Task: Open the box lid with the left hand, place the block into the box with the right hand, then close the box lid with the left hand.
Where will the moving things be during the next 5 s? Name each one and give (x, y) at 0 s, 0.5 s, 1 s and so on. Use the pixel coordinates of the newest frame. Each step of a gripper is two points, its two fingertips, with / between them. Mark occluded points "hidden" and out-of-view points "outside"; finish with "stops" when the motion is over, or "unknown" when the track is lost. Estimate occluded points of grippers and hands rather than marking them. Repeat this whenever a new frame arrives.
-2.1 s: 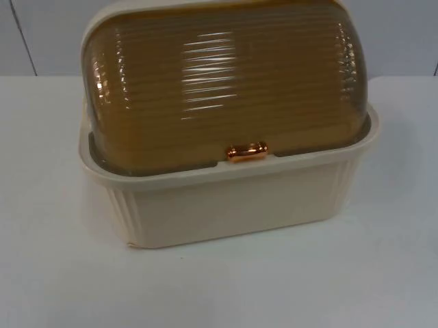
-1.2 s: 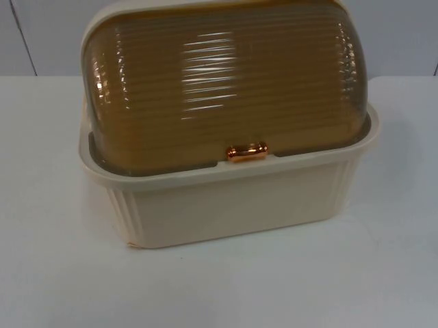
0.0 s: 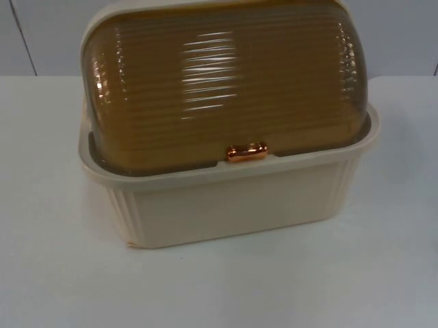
translucent amber box lid: (225, 85) (225, 85) (225, 85) (225, 85) (225, 85) (225, 85) (225, 85) (225, 85) (225, 81) (224, 68) (223, 54)
left gripper: outside outside (155, 135)/(183, 127) (224, 222)/(231, 201) (231, 242)/(232, 206) (239, 266)/(236, 217) (249, 254)/(242, 201) (252, 246)/(244, 191) (247, 232)/(238, 178) (241, 209)/(232, 156) (235, 186)/(226, 135)

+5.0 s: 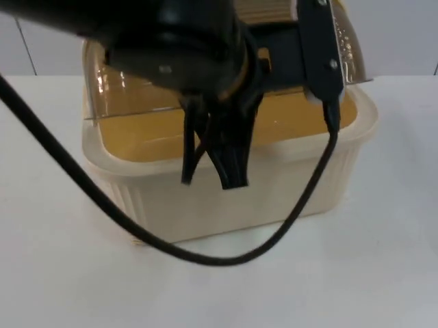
translucent amber box lid: (223, 54) (221, 46) (220, 38) stops
left gripper: (235, 186)/(226, 135) (215, 154)/(208, 110) (194, 122)/(190, 85) (178, 89)/(175, 58) (179, 51)/(171, 26) outside outside outside outside outside outside

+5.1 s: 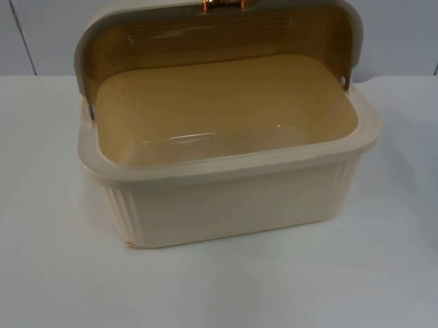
red block: hidden hidden hidden hidden hidden hidden hidden (366, 1) (332, 30) hidden hidden
right gripper: outside outside outside outside outside outside outside outside (313, 45)/(328, 40) (290, 75)/(318, 68) (260, 113)/(304, 103)

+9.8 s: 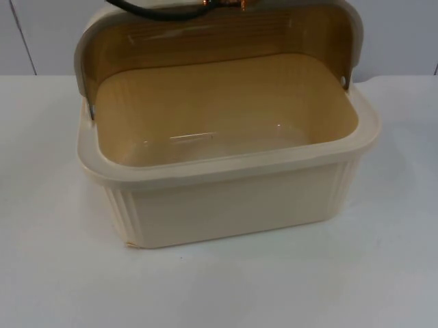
translucent amber box lid: (218, 36) (218, 36) (220, 31) (222, 34) (223, 47) (223, 49) (224, 79) (224, 85) stops
left gripper: outside (208, 7)/(214, 1) (233, 15)/(229, 4) (231, 42)/(231, 22) (259, 75)/(252, 52) (257, 80)/(253, 56) (253, 126)/(256, 96) (251, 199)/(274, 152) (368, 78)/(376, 14) outside outside

